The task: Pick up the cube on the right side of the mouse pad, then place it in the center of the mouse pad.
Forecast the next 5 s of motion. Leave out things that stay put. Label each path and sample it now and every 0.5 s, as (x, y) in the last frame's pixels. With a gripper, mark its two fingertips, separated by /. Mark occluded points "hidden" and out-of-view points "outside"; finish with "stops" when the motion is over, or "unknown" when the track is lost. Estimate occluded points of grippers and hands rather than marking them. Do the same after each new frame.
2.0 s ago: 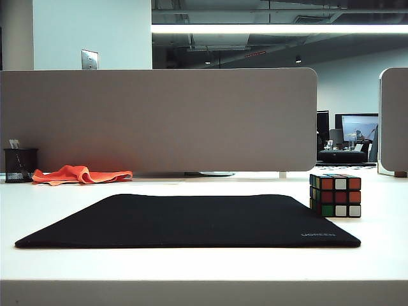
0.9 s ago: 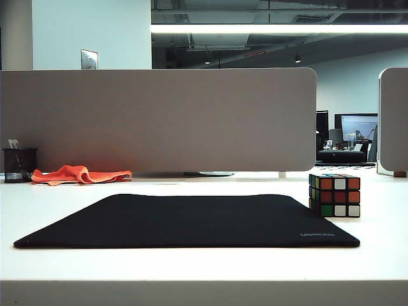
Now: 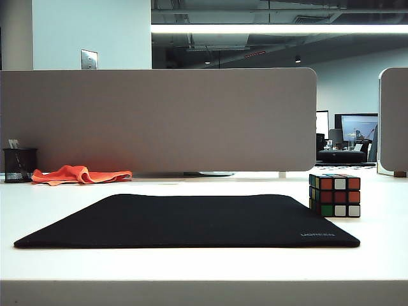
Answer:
Rubik's cube: (335, 196) (335, 196) (335, 196) (335, 196) (335, 196) (335, 196) (335, 196) (335, 196) (334, 195) (333, 194) (334, 158)
robot's left gripper: outside (5, 39)/(16, 30) (7, 35)/(16, 27) (17, 31)/(25, 21) (19, 29)/(27, 18) (19, 29)/(28, 17) (19, 29)/(28, 18) (19, 30)/(27, 19) (18, 34)/(26, 22) stops
robot's right gripper: outside outside outside outside/(381, 13) (303, 64)/(351, 76) (305, 129)/(356, 134) (319, 164)/(371, 162) (312, 179)/(364, 179) (302, 187)/(353, 190) (311, 188)/(348, 189) (315, 166)/(351, 167)

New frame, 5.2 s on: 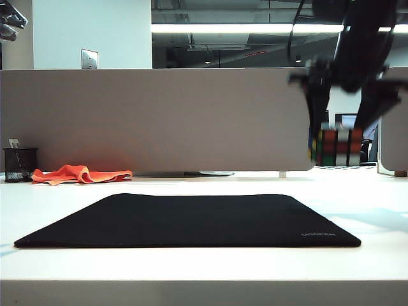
Rubik's cube: (335, 145) (277, 51) (223, 113) (200, 188) (198, 194) stops
robot's left gripper: (17, 36)/(25, 25) (17, 37)/(25, 25) (16, 41)/(24, 29) (14, 45)/(22, 34) (14, 46)/(22, 34) (7, 52)/(11, 48) (5, 52)/(5, 52) outside outside outside outside
robot's right gripper: (315, 136)/(351, 138) (260, 33)/(290, 44) (204, 129)/(234, 135) (177, 175)/(219, 178) (224, 102)/(235, 103) (310, 13)/(310, 13) (381, 1)/(382, 1) outside outside outside outside

